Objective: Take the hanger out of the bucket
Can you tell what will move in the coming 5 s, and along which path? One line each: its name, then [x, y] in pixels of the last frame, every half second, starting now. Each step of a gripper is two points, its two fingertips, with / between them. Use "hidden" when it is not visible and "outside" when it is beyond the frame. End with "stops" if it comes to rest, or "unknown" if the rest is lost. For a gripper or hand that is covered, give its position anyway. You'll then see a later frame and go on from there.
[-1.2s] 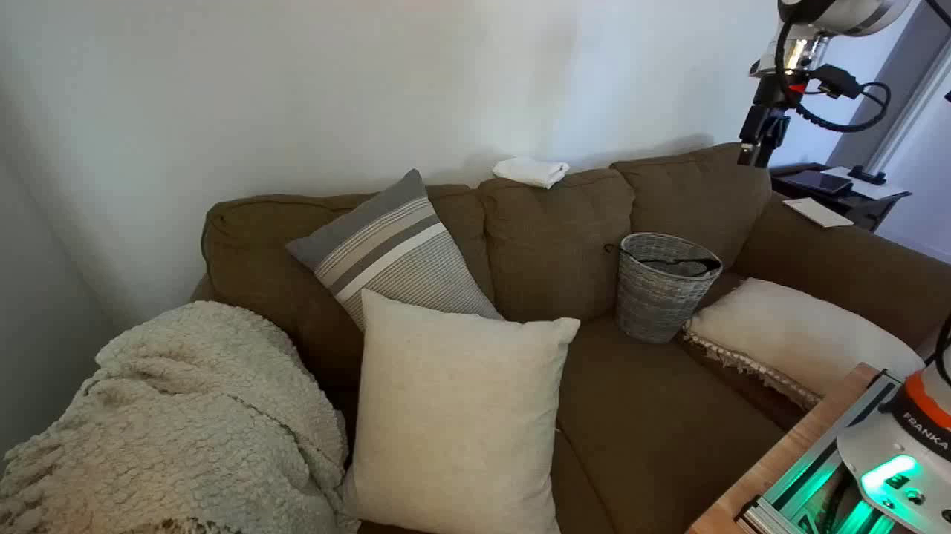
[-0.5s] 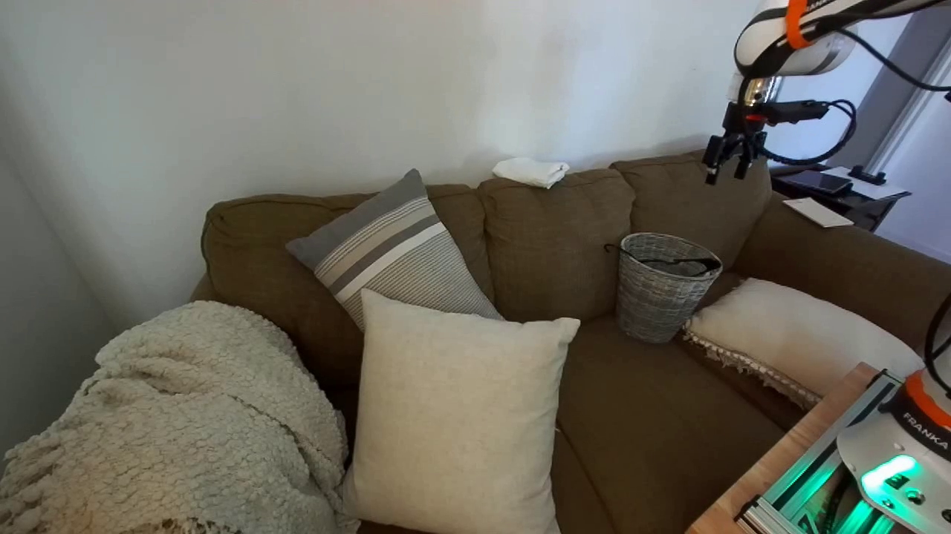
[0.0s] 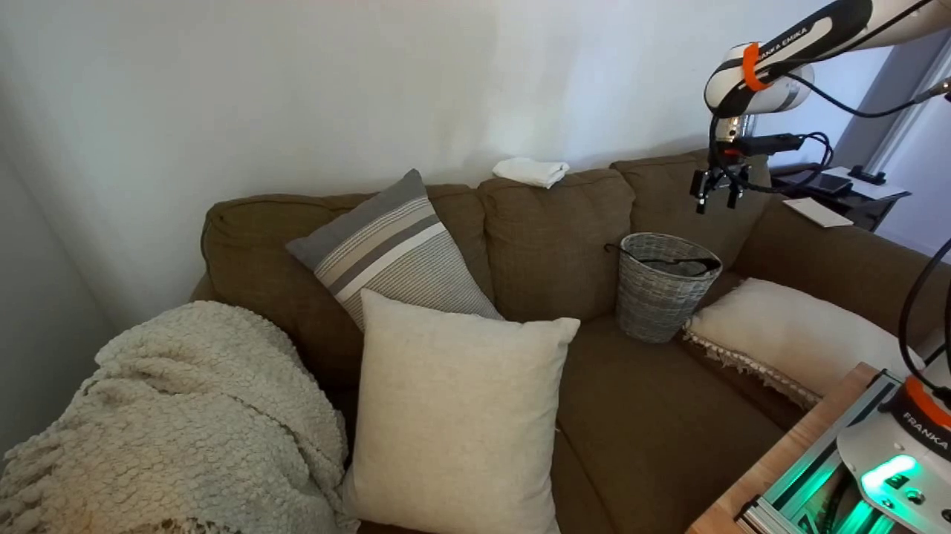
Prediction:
gripper: [731, 208]/[703, 213] [713, 222]/[685, 227] [693, 252]/[670, 256] [697, 261]/[688, 263] [710, 257]/[687, 264] [708, 258]/[697, 263] [709, 257]/[709, 257] [703, 234]/[699, 247] [691, 242]/[679, 261] [696, 248]/[686, 269] [711, 251]/[700, 274]

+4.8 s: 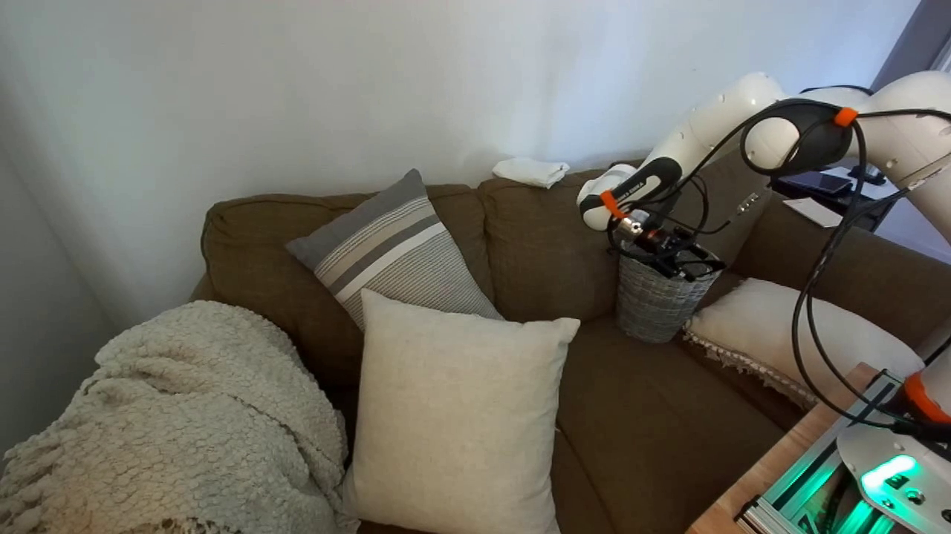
black clothes hanger: [667, 261] [667, 261] [667, 261] [666, 259] [670, 237] [675, 210] [664, 201] [648, 221] [632, 258] [616, 276] [592, 285]
gripper: [707, 256]/[696, 277] [710, 247]/[701, 269] [715, 263]/[713, 269] [713, 261]/[712, 263] [719, 244]/[718, 246] [736, 198]/[736, 200] [740, 166]/[740, 168] [721, 213]/[721, 215] [711, 255]/[712, 256] [687, 277]/[688, 279] [654, 286]/[655, 287]

